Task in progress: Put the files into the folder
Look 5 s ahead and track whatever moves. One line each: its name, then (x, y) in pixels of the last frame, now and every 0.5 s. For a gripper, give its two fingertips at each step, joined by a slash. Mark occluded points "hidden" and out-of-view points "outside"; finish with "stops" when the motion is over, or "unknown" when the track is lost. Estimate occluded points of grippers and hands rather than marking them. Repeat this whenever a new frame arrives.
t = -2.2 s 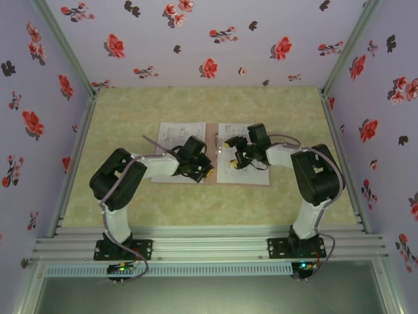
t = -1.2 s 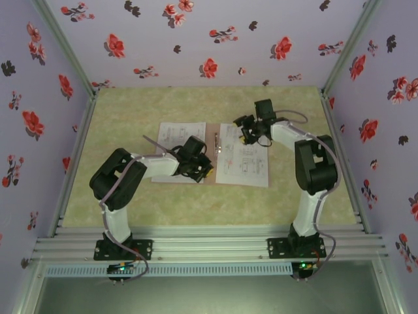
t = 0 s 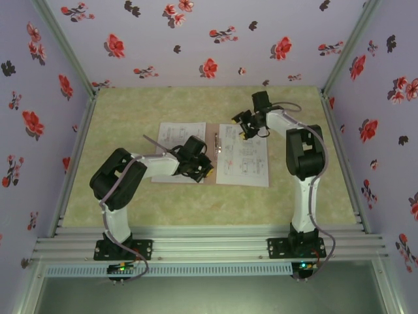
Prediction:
robot's right gripper: (233, 124)/(239, 135) (230, 126)/(236, 136) (226, 114)/(231, 123) (216, 123)/(217, 125) (215, 129)/(217, 131) (211, 129)/(213, 130) (213, 129)/(215, 131) (214, 132)/(216, 133) (212, 132)/(214, 133) (209, 137)/(212, 139) (216, 140)/(219, 142)

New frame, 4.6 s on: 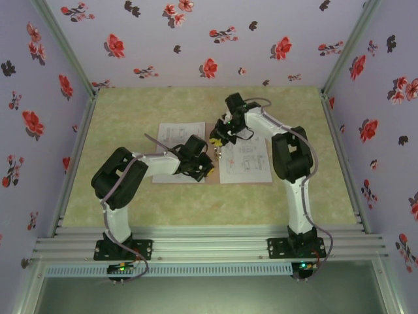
robot's right gripper: (210, 142)/(213, 144) (223, 139)/(226, 142) (239, 156)/(244, 161) (237, 159)/(242, 164) (236, 154)/(242, 159) (220, 142)/(223, 149) (216, 144)/(219, 151) (214, 149)/(216, 153) (216, 151)/(216, 152) (217, 156)/(217, 156) (218, 158)/(218, 158)

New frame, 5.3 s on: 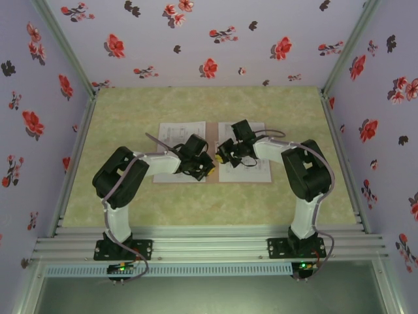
robot's left gripper: (213, 170)/(213, 170) (213, 170)/(213, 170) (213, 170)/(213, 170) (213, 170)/(213, 170) (213, 170)/(213, 169) (214, 169)/(214, 169) (214, 169)/(214, 169) (205, 163)/(212, 156) (143, 149)/(151, 136) (148, 150)/(157, 139) (152, 181)/(162, 169)
robot's right gripper: (218, 159)/(218, 159) (219, 160)/(219, 160) (220, 161)/(220, 161) (220, 162)/(220, 162) (218, 162)/(218, 162) (217, 160)/(218, 161) (215, 161)/(218, 165) (228, 142)/(234, 149) (241, 143)/(247, 149) (241, 146)/(247, 152) (240, 147)/(247, 153)

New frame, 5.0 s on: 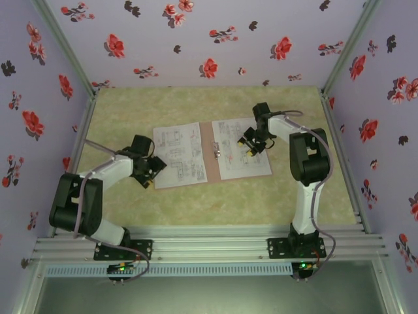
pink folder with metal clip: (210, 152) (210, 152) (210, 152) (210, 152) (210, 152) (209, 152) (215, 149) (222, 146) (229, 142) (233, 141) (235, 145)
robot's left gripper: (152, 181)/(162, 169) (153, 183)/(163, 171) (155, 170)/(168, 161) (153, 175)/(169, 169) (152, 176)/(168, 171) (153, 176)/(168, 172) (154, 165)/(169, 160) (170, 146)/(184, 140) (205, 133)/(218, 128) (228, 135)/(240, 131) (242, 153)/(258, 147)
robot's right gripper: (240, 147)/(247, 153) (240, 148)/(247, 154) (240, 148)/(247, 154) (240, 148)/(247, 154) (240, 148)/(247, 154) (240, 148)/(246, 154) (240, 148)/(246, 154) (240, 148)/(246, 154) (240, 148)/(246, 154) (252, 144)/(259, 151) (284, 126)/(299, 144)

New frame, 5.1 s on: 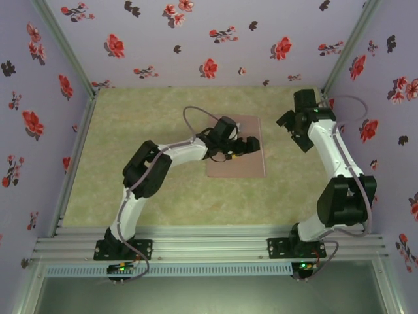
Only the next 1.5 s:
robot's left gripper: (242, 153)/(258, 148) (169, 111)/(191, 103) (110, 166)/(134, 162) (107, 156)/(130, 152)
robot's right gripper: (284, 126)/(301, 144) (301, 133)/(324, 147) (297, 156)/(319, 164) (287, 145)/(309, 152)

